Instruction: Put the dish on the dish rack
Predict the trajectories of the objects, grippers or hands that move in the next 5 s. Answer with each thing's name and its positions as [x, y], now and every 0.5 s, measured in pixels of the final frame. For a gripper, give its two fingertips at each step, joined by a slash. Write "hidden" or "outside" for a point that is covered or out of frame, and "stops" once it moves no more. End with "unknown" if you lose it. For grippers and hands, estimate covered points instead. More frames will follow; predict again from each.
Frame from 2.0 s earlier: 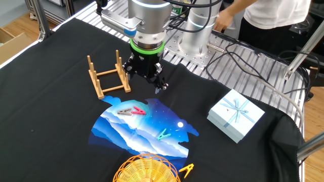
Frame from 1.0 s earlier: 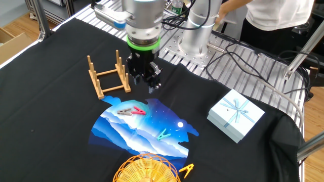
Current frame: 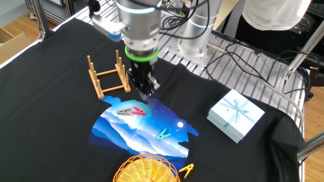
gripper: [145, 98]/[145, 98] [146, 109]/[146, 109] [147, 120]/[147, 120] [146, 126]/[146, 126] [146, 125]/[146, 125] [145, 126]/[145, 126] [145, 127]/[145, 127] [145, 126]/[145, 126] [146, 127]/[146, 127] [147, 140]/[143, 136] [149, 149]/[142, 141]

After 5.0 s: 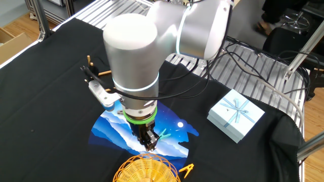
gripper: [149, 149]/[142, 141] [148, 152]/[141, 144] [146, 156]/[140, 148] [145, 158]/[140, 150] [144, 162]/[140, 153] [144, 167]/[141, 158] [145, 170]/[141, 161] [145, 170]/[141, 162] [144, 168]/[143, 166] [144, 165]/[143, 164] [144, 161]/[143, 160]

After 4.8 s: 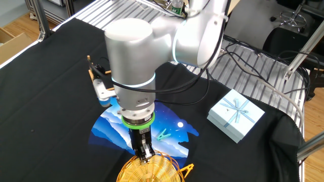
orange wicker basket dish: [150, 179] [150, 178] [150, 178] [150, 178] [150, 178] [151, 174] [151, 181] [147, 172] [142, 163] [138, 154] [133, 149]
gripper: [144, 163]/[143, 161] [144, 161]/[143, 159] [144, 161]/[143, 160] [144, 161]/[143, 160] [144, 161]/[143, 160] [144, 147]/[143, 146] [143, 164]/[142, 163] [142, 160]/[141, 158] [138, 148]/[137, 147] [131, 133]/[130, 131] [127, 123]/[126, 122]

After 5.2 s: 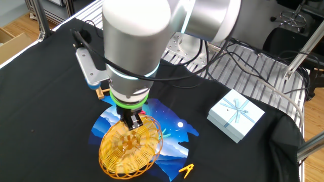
orange wicker basket dish: [131, 147] [130, 146] [130, 146] [130, 146] [129, 147] [129, 147] [129, 141] [127, 130] [126, 118] [125, 109] [123, 98]
gripper: [126, 122]/[126, 121] [126, 122]/[126, 120] [127, 121]/[126, 120] [126, 122]/[126, 121] [128, 121]/[127, 120] [127, 122]/[127, 121] [127, 122]/[127, 121] [128, 117]/[128, 116] [123, 99]/[123, 98] [120, 79]/[120, 78] [119, 67]/[118, 66]

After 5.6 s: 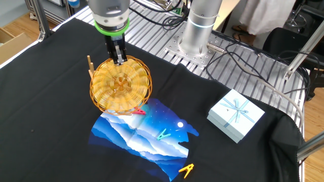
orange wicker basket dish: [121, 85] [120, 86] [120, 86] [120, 85] [120, 85] [120, 84] [119, 80] [117, 67] [111, 52] [108, 45] [106, 41]
gripper: [118, 63]/[117, 62] [117, 63]/[117, 62] [117, 64]/[117, 63] [117, 64]/[117, 62] [117, 64]/[117, 62] [117, 64]/[117, 63] [116, 59]/[116, 58] [115, 40]/[114, 39] [108, 28]/[108, 27] [104, 21]/[104, 20] [104, 18]/[103, 17]

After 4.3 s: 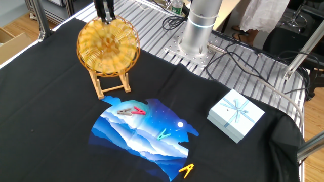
orange wicker basket dish: [108, 47] [107, 42] [105, 41] [104, 42] [103, 42] [103, 42] [103, 42] [105, 42] [104, 42] [106, 45] [105, 47]

